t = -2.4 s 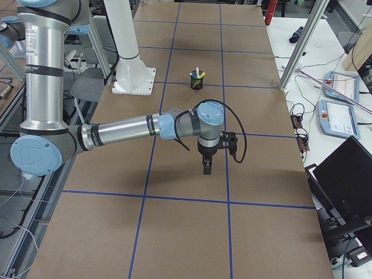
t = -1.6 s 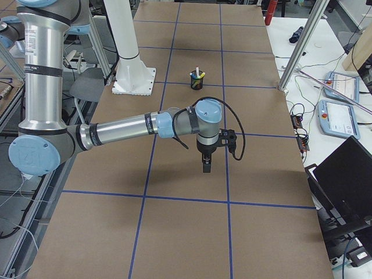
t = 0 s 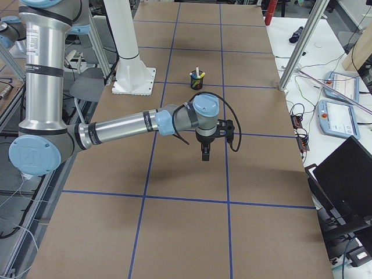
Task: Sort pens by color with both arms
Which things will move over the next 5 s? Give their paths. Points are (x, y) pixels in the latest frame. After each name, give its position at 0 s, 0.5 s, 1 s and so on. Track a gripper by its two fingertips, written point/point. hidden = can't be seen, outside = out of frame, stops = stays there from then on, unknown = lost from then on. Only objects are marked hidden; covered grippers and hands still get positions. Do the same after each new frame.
blue marker: (195, 80) hidden hidden (195, 80) (195, 80) (195, 80) (195, 80) (196, 80) (196, 80) (196, 75) (195, 69)
robot's right gripper: (206, 137)/(205, 155) (203, 111)/(203, 127) (200, 76)/(199, 90) (189, 63)/(189, 76) (191, 65)/(193, 76) (191, 69)/(193, 78) (190, 71)/(192, 78) (190, 72)/(192, 78) (191, 74)/(191, 76) (193, 71)/(193, 73) (193, 63)/(193, 65)

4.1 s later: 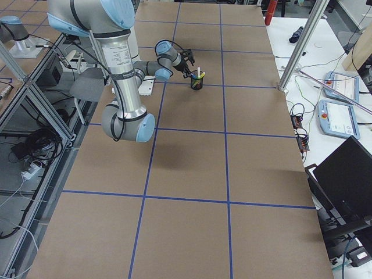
blue marker: (196, 80) (196, 74) (195, 68) (204, 67) (216, 67) (229, 72) (246, 83) (253, 90) (250, 95) (247, 100) (245, 103)
robot's left gripper: outside outside outside outside outside outside outside outside outside outside/(215, 4) (213, 18)/(215, 22)
robot's right gripper: (191, 74)/(192, 76) (194, 69)/(194, 71) (192, 62)/(192, 64) (190, 57)/(190, 59) (201, 56)/(201, 59) (229, 69)/(229, 71) (247, 82)/(247, 84) (248, 88)/(248, 90) (244, 92)/(244, 94) (240, 85)/(241, 94) (234, 88)/(234, 100)

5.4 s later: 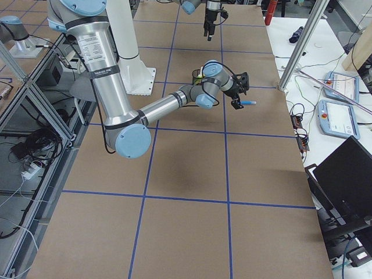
white marker with red cap: (200, 76) (200, 76) (200, 76) (200, 76) (200, 76) (202, 73) (208, 65) (214, 61) (225, 70) (235, 79) (245, 87)
robot's left gripper: (206, 36)/(209, 40) (204, 52)/(208, 56) (204, 58)/(208, 62) (203, 62)/(206, 66) (202, 65)/(205, 68) (203, 67)/(203, 68) (205, 61)/(205, 61) (220, 46)/(221, 46) (234, 56)/(234, 57) (240, 75)/(241, 75) (239, 81)/(240, 82)
robot's right gripper: (241, 93)/(242, 107) (244, 108)/(244, 124) (240, 121)/(240, 139) (239, 122)/(240, 140) (239, 123)/(240, 141) (239, 123)/(239, 141) (239, 124)/(239, 142) (240, 122)/(241, 140) (241, 120)/(242, 138) (238, 125)/(240, 142) (237, 132)/(238, 149)

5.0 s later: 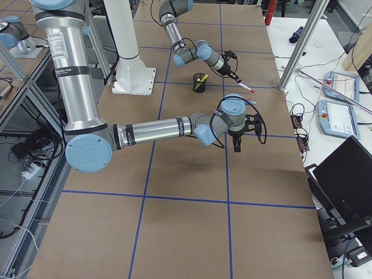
robot's left gripper: (239, 81)/(240, 82) (240, 81)/(241, 82) (239, 82)/(241, 83) (238, 76)/(244, 81) (236, 60)/(242, 65) (233, 39)/(236, 43) (231, 30)/(233, 34) (230, 24)/(232, 28) stops
robot's right gripper: (237, 132)/(238, 149) (237, 133)/(238, 149) (238, 132)/(238, 149) (239, 128)/(240, 145) (236, 106)/(234, 122) (223, 81)/(218, 95) (207, 70)/(202, 83) (200, 71)/(198, 83) (198, 75)/(198, 84) stops

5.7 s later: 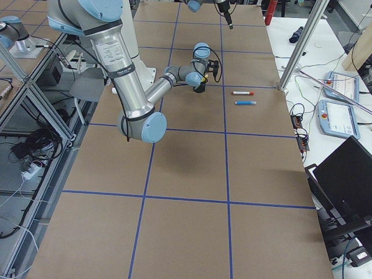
green marker: hidden hidden hidden hidden (241, 60) (242, 64) (245, 70) (246, 76) (242, 82) (239, 86) (239, 86)
robot's left gripper: (230, 24)/(232, 29) (230, 24)/(232, 28) (230, 24)/(232, 28) (230, 24)/(232, 28) (230, 23)/(232, 27) (229, 22)/(231, 27) (229, 22)/(231, 27) (229, 22)/(231, 26) (229, 22)/(231, 26) (226, 28)/(229, 32) (217, 41)/(220, 47)
robot's right gripper: (200, 75)/(199, 82) (199, 78)/(199, 80) (200, 73)/(200, 75) (208, 63)/(208, 66) (231, 58)/(231, 61) (250, 59)/(250, 62) (245, 68)/(244, 70) (240, 74)/(240, 76) (238, 72)/(238, 78) (236, 70)/(236, 81) (237, 87)/(238, 99)

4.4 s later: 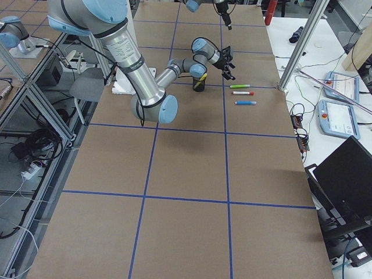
yellow marker: (201, 81) hidden hidden (201, 81) (201, 81) (201, 81) (201, 81) (203, 75) (207, 68) (216, 55) (236, 51)
robot's left gripper: (227, 26)/(230, 30) (219, 39)/(222, 44) (210, 53)/(213, 59) (209, 65)/(212, 72) (207, 71)/(210, 79) (206, 72)/(208, 80) (205, 73)/(206, 77) (206, 74)/(206, 75) (211, 60)/(212, 61) (221, 44)/(222, 45) (238, 40)/(239, 41)
robot's right gripper: (235, 69)/(235, 79) (237, 83)/(238, 96) (235, 96)/(237, 110) (232, 102)/(234, 117) (231, 106)/(233, 120) stops

